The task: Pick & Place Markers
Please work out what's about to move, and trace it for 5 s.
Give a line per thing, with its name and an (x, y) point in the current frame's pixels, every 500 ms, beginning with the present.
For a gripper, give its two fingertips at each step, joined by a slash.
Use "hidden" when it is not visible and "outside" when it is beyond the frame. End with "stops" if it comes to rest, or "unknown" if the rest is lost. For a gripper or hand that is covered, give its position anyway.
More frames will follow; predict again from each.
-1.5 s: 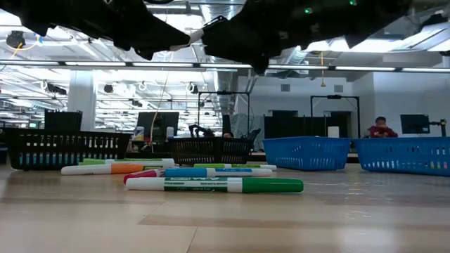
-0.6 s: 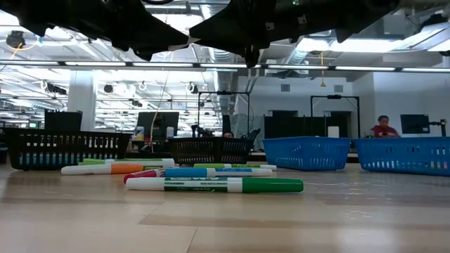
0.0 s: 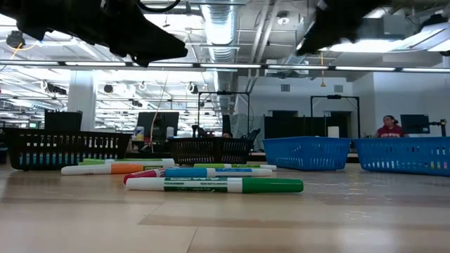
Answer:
orange-capped highlighter: (103, 169) (103, 169) (103, 169) (103, 169) (103, 169) (103, 169) (103, 169) (104, 169) (95, 169) (120, 140) (151, 69)
robot's left gripper: (187, 52)/(184, 47) (187, 52)/(184, 46) (187, 52)/(184, 46) (183, 50)/(180, 42) (113, 90)/(104, 80) (87, 160)/(76, 159) (116, 149)/(110, 151) (105, 169)/(99, 172) (96, 173)/(90, 176) (114, 155)/(112, 156) (156, 67)/(155, 66)
robot's right gripper: (291, 54)/(293, 55) (403, 124)/(406, 123) (399, 127)/(404, 126) (380, 125)/(388, 125) (348, 100)/(354, 103) (326, 80)/(330, 85) (326, 80)/(330, 85) (326, 80)/(330, 85) (324, 78)/(328, 84) (291, 37)/(292, 46) (219, 43)/(219, 49)

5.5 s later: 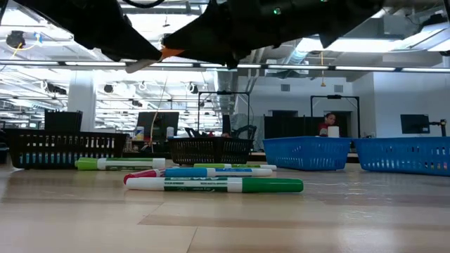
orange-capped highlighter: (157, 57) (158, 54) (158, 48) (181, 155) (189, 161) (193, 164) (196, 165) (221, 130) (283, 85) (351, 111) (396, 130)
pink-capped marker: (149, 176) (149, 176) (149, 176) (149, 176) (152, 176) (154, 176) (151, 175) (136, 174) (118, 173) (110, 173) (105, 172)
robot's left gripper: (161, 59)/(160, 57) (163, 55)/(162, 53) (164, 55)/(163, 52) (165, 55)/(163, 52) (164, 55)/(163, 52) (164, 54)/(163, 51) (164, 54)/(163, 52) (164, 54)/(163, 52) (159, 67)/(158, 64) (161, 69)/(160, 67) (162, 67)/(162, 65)
robot's right gripper: (167, 44)/(171, 51) (169, 50)/(171, 53) (168, 47)/(169, 49) (174, 65)/(175, 66) (196, 112)/(199, 116) (202, 154)/(203, 155) (196, 176)/(196, 176) (194, 139)/(194, 140) (291, 87)/(290, 87) (365, 112)/(366, 113) (382, 136)/(385, 135)

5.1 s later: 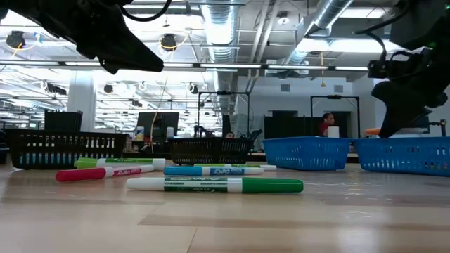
pink-capped marker: (105, 172) (108, 172) (108, 172) (108, 172) (120, 173) (134, 173) (173, 124) hidden hidden hidden hidden
blue-capped marker: (214, 171) (214, 171) (214, 171) (214, 171) (228, 172) (246, 175) (290, 179) (342, 181) (393, 183) (421, 182) (442, 180)
black plastic basket: (212, 151) (212, 151) (212, 151) (212, 151) (212, 151) (212, 151) (212, 151) (214, 151) (220, 152) stops
robot's left gripper: (162, 67)/(162, 65) (162, 67)/(162, 65) (138, 81)/(136, 77) (118, 129)/(110, 119) (106, 161)/(103, 161) (104, 187)/(101, 189) (167, 89)/(167, 89) (177, 123)/(176, 124) (195, 125)/(192, 130) (197, 86)/(196, 91) (195, 65)/(195, 68)
robot's right gripper: (382, 137)/(384, 136) (378, 139)/(386, 137) (349, 106)/(358, 108) (314, 76)/(320, 83) (312, 73)/(318, 80) (311, 72)/(317, 79) (310, 70)/(315, 78) (308, 69)/(314, 76) (308, 69)/(314, 76) (327, 64)/(333, 78) outside

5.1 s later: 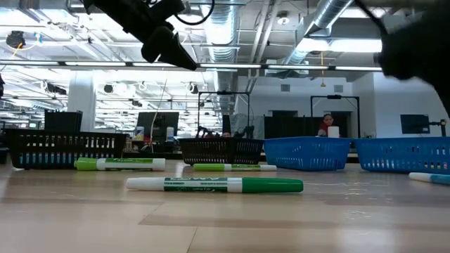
blue-capped marker: (446, 180) (421, 163) (401, 149) hidden hidden hidden hidden hidden hidden hidden hidden
dark green marker: (214, 185) (214, 185) (214, 185) (214, 185) (214, 185) (214, 185) (214, 185) (214, 183) (211, 179) (210, 176) hidden
robot's left gripper: (195, 65)/(195, 68) (195, 66)/(195, 68) (196, 66)/(196, 68) (201, 59)/(198, 57) (182, 92)/(178, 91) (177, 100)/(174, 98) (174, 103)/(171, 100) (175, 93)/(171, 90) (177, 92)/(172, 88) (178, 90)/(174, 86) (180, 90)/(177, 87)
robot's right gripper: outside outside (388, 135)/(390, 137) (257, 110)/(259, 110) (227, 127)/(228, 128) (224, 132)/(230, 133) (218, 94)/(221, 102) (244, 158)/(242, 163) (243, 202)/(242, 200) (217, 141)/(218, 142) (223, 122)/(225, 122)

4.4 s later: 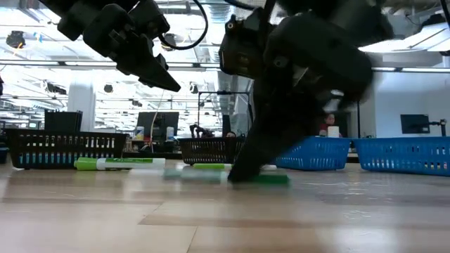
thin lime green marker: (235, 167) (235, 167) (235, 167) (235, 167) (235, 167) (235, 167) (236, 167) (236, 167) (227, 143) (222, 114) hidden
robot's left gripper: (178, 90)/(174, 86) (180, 90)/(176, 87) (181, 90)/(177, 87) (181, 90)/(178, 87) (180, 88)/(176, 85) (182, 84)/(179, 81) (182, 85)/(179, 81) (182, 85)/(178, 81) (182, 85)/(178, 81) (181, 84)/(178, 80) (153, 80)/(143, 71)
robot's right gripper: (230, 178)/(230, 178) (220, 105)/(221, 105) (227, 142)/(229, 142) (218, 117)/(226, 117) (239, 140)/(241, 140) (245, 162)/(248, 160) (247, 169)/(249, 168) (248, 172)/(249, 171) (240, 146)/(240, 146) (235, 124)/(237, 124) (232, 137)/(237, 136)

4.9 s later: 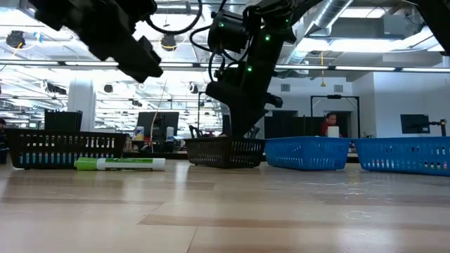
thick lime green marker: (120, 164) (121, 164) (123, 164) (128, 153) (146, 102) (163, 51) (172, 33) (175, 39) (179, 38) (238, 53) (287, 100)
robot's left gripper: (162, 73)/(153, 65) (147, 148)/(143, 149) (151, 160)/(148, 163) (144, 171)/(142, 173) (165, 89)/(164, 88) (181, 22)/(179, 18) (192, 29)/(190, 25) (193, 32)/(191, 27) (193, 33)/(191, 29) (193, 41)/(190, 33) (193, 40)/(190, 33)
robot's right gripper: (235, 137)/(239, 137) (223, 133)/(229, 133) (220, 130)/(227, 130) (208, 101)/(214, 104) (269, 10)/(272, 11) (212, 27)/(214, 35) (161, 50)/(166, 56) (152, 37)/(159, 46) (157, 47)/(159, 50) (210, 46)/(213, 48) (306, 125)/(310, 124)

